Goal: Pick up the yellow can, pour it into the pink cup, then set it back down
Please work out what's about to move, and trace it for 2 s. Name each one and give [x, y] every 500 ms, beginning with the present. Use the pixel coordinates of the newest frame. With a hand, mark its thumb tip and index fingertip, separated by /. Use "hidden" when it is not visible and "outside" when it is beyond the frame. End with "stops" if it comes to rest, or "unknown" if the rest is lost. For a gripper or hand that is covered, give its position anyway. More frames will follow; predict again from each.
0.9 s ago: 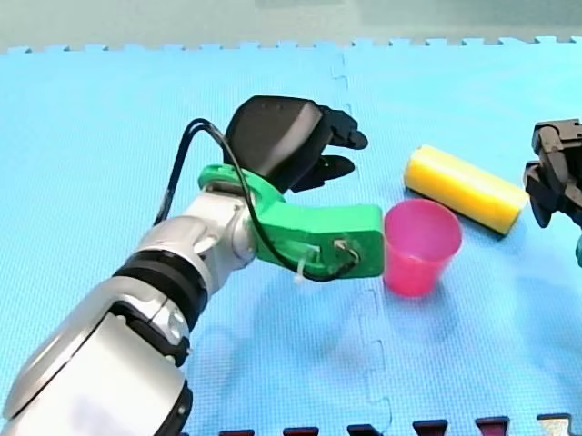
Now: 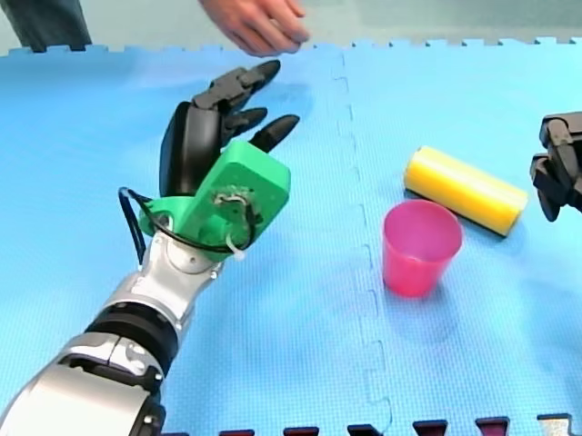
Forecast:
yellow can: [466, 190] [466, 190] [409, 172] [311, 186] [274, 227]
human hand: [301, 14]/[306, 38] [421, 114]/[434, 135] [401, 148]/[406, 190] [324, 180]/[294, 218] [310, 238]/[252, 257]

